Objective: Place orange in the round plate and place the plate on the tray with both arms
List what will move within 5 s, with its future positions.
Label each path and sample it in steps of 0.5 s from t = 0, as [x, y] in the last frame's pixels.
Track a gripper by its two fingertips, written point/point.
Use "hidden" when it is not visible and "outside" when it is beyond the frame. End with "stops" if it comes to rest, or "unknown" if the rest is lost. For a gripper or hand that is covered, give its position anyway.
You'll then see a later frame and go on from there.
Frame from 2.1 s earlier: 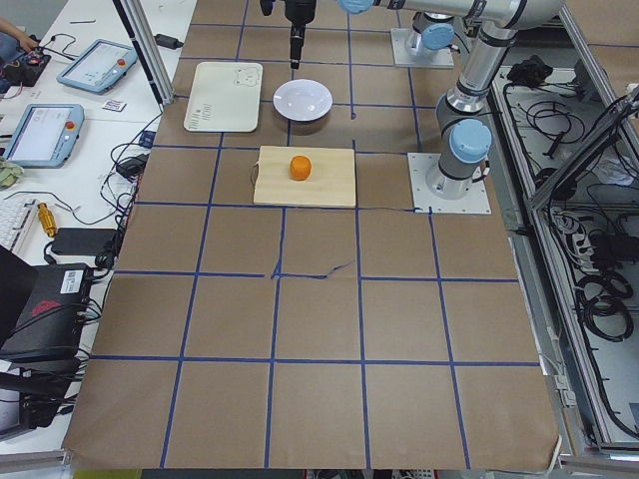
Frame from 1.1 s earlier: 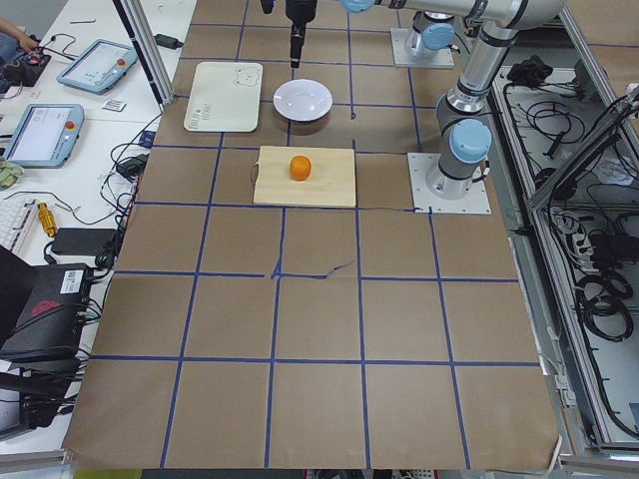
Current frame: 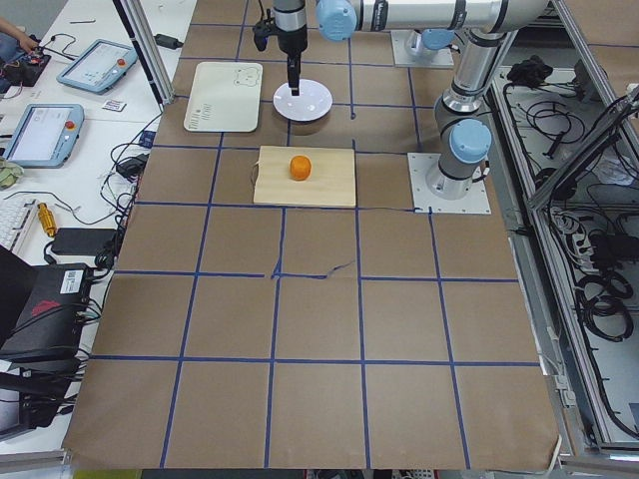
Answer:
orange: [301, 168] [301, 168] [300, 167] [298, 167] [296, 148] [294, 117] [293, 95] [296, 98] stops
right black gripper: [296, 96]/[296, 87] [295, 143]/[295, 134] [295, 166]/[295, 156] [297, 173]/[297, 160] [297, 157]/[297, 143] [297, 124]/[295, 111] [297, 101]/[295, 88] [298, 100]/[297, 89] [293, 91]/[293, 82] [294, 76]/[295, 68] [296, 61]/[297, 54]

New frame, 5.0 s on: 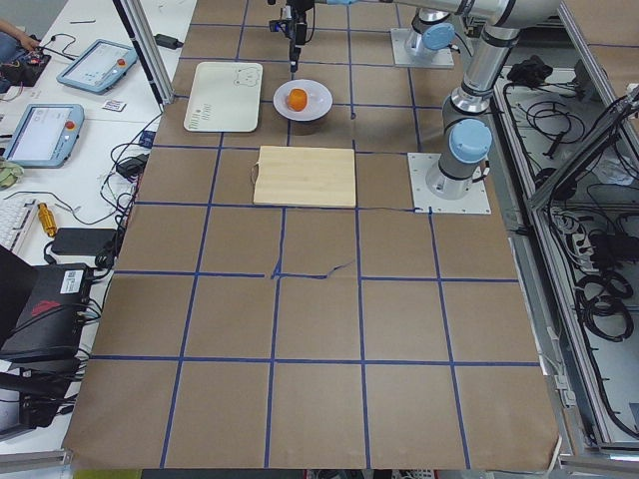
orange: [297, 100] [297, 100] [297, 100] [293, 99] [288, 97] [256, 88] [224, 79] [220, 87] [219, 93] stops
white round plate: [303, 100] [303, 100] [302, 100] [299, 99] [295, 97] [262, 89] [229, 81] [222, 85] [217, 88] stops
right black gripper: [296, 61]/[297, 54] [303, 57]/[304, 50] [304, 60]/[304, 53] [306, 61]/[307, 54] [310, 62]/[310, 55] stops
left black gripper: [294, 73]/[294, 66] [299, 84]/[299, 77] [300, 89]/[300, 82] [300, 90]/[300, 84] [298, 89]/[298, 84] [267, 81]/[268, 77] [237, 74]/[238, 70] [230, 74]/[231, 69] [223, 67]/[226, 62] [218, 46]/[226, 41] outside

